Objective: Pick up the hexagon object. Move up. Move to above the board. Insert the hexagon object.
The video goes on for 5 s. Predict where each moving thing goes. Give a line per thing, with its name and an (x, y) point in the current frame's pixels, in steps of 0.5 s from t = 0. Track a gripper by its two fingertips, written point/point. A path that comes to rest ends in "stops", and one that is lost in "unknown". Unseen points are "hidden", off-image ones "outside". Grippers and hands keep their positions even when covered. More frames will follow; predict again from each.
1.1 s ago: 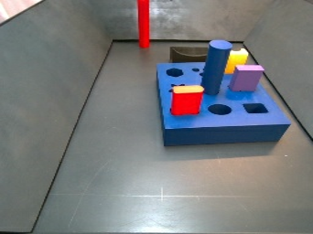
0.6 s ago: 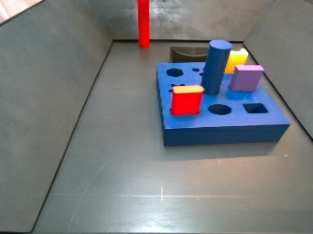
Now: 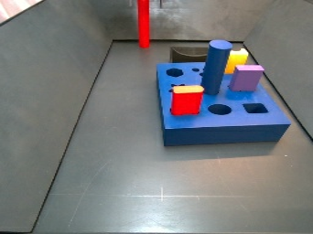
red hexagonal peg: (144, 22) (144, 22) (143, 22) (143, 22) (143, 21) (144, 19) (144, 11) (140, 6) (136, 2) (136, 0) hidden
gripper: (160, 8)/(134, 7) (158, 12)/(133, 11) (157, 16)/(133, 14) (150, 15)/(139, 14) (150, 12)/(139, 12) (151, 10)/(140, 9) outside outside outside outside outside

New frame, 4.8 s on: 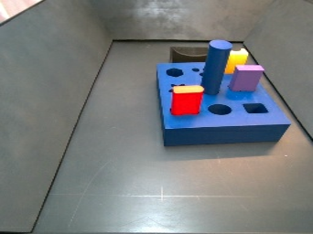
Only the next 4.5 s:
red hexagonal peg: hidden (138, 1) (139, 4) (141, 9) (146, 14) (163, 24) (172, 30) (177, 34) (179, 38) (180, 43)
gripper: outside outside outside outside outside outside (184, 21)/(166, 20) (187, 24)/(170, 23) (191, 28)/(174, 27) (191, 36)/(174, 36)

